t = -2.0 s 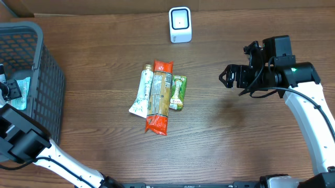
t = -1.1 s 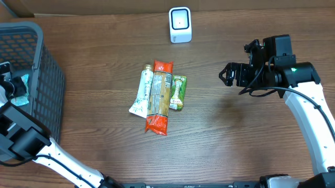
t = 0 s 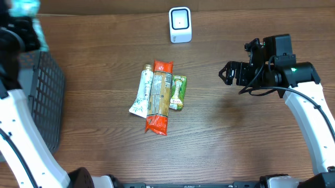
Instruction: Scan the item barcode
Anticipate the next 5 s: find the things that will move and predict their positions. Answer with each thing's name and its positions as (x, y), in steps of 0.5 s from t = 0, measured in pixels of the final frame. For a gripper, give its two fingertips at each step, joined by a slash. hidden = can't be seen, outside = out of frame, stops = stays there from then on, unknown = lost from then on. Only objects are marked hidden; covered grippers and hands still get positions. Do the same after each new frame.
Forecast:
teal packet: (29, 23) (118, 69) (138, 82) (149, 89) stops
white tube with gold cap: (143, 92) (143, 92) (152, 92) (161, 94) stops
spaghetti pack with orange ends: (160, 97) (160, 97) (167, 99) (176, 102) stops
green snack packet: (178, 92) (178, 92) (185, 95) (195, 98) (197, 99) (197, 99) (197, 99) (198, 100) (196, 95) (193, 87) (189, 72)
left gripper: (35, 25)/(37, 36) (122, 61)/(122, 67) (144, 73)/(143, 80) (156, 78)/(154, 87) (142, 53)/(141, 62) (120, 44)/(118, 51) (113, 48)/(111, 53) (114, 51)/(112, 54) stops
right gripper: (219, 74)/(226, 76) (219, 74)/(226, 76) (219, 74)/(226, 76) (219, 75)/(226, 77) (213, 82)/(220, 84) (198, 91)/(203, 94) (195, 96)/(200, 98) (194, 100)/(199, 102) (192, 97)/(197, 99) (190, 91)/(194, 92) (186, 79)/(190, 81)

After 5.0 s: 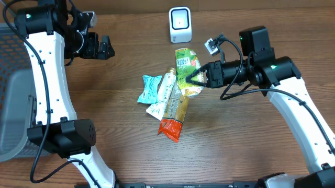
green snack packet: (189, 72) (204, 26) (188, 7) (186, 9) (187, 14) (190, 11) (189, 26) (209, 32) (266, 79) (270, 82) (274, 85)
right gripper: (186, 79)/(190, 81) (199, 37)/(203, 39) (186, 7)/(191, 9) (185, 12)/(190, 14) (185, 16)/(190, 17) (187, 14)/(193, 16) (186, 26)/(192, 28) (208, 38)/(211, 41) (260, 72)/(265, 80) (235, 77)/(240, 82) (209, 82)/(216, 85)

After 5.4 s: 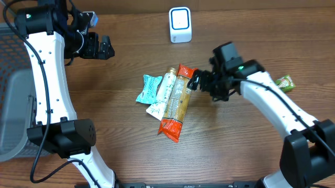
spaghetti pack with orange ends: (178, 102) (178, 102) (178, 101) (187, 98) (198, 94) (205, 94) (206, 94) (206, 94) (205, 94) (206, 93) (207, 92)
right gripper: (188, 86)/(196, 87) (181, 99)/(189, 101) (173, 112)/(182, 116) (181, 109)/(191, 111) (193, 101)/(203, 100) (185, 113)/(200, 111) (200, 98)/(207, 96) (205, 105)/(212, 103) (200, 107)/(209, 106) (202, 104)/(210, 105) (206, 100)/(213, 102)

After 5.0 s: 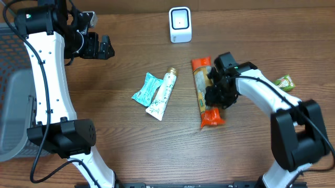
spaghetti pack with orange ends: (207, 92) (196, 88) (193, 76) (197, 64) (202, 54) (199, 64) (205, 81) (204, 86) (203, 91) stops
right gripper: (206, 100)/(213, 102) (191, 81)/(200, 79) (187, 73)/(197, 70) (191, 67)/(201, 64) (196, 61)/(207, 58) (195, 66)/(205, 64) (198, 82)/(208, 80) (193, 84)/(205, 82) (188, 89)/(200, 86) (184, 98)/(196, 93) (184, 100)/(196, 95)

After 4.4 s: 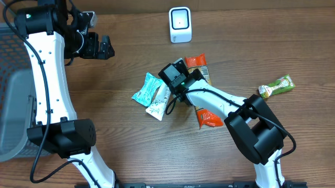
teal packet: (147, 89) (147, 89) (147, 89) (142, 88) stops
spaghetti pack with orange ends: (203, 91) (204, 90) (205, 94) (190, 97) (193, 102) (194, 103) (195, 101) (190, 58) (183, 37) (181, 37) (183, 35)
right gripper: (184, 97)/(196, 92) (184, 100)/(196, 95) (185, 95)/(197, 90) (182, 86)/(190, 87) (190, 88)/(197, 89) (183, 99)/(191, 98) (188, 98)/(195, 98) (184, 53)/(189, 55) (176, 34)/(181, 36) (175, 35)/(180, 37) (178, 32)/(182, 34)

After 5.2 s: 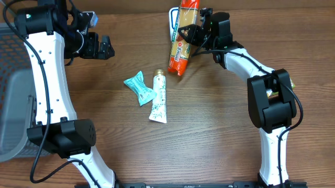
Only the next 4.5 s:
spaghetti pack with orange ends: (184, 33) (182, 26) (175, 25) (171, 27) (169, 29) (173, 34) (225, 44) (259, 53) (262, 60) (265, 68)
right gripper: (178, 30)/(183, 33) (178, 21)/(182, 26) (172, 20)/(177, 26) (167, 21)/(173, 28) (165, 23)/(170, 29) (168, 28)/(173, 33) (217, 40)/(223, 44) (240, 49)/(247, 52) (228, 53)/(234, 55) (215, 58)/(221, 57)

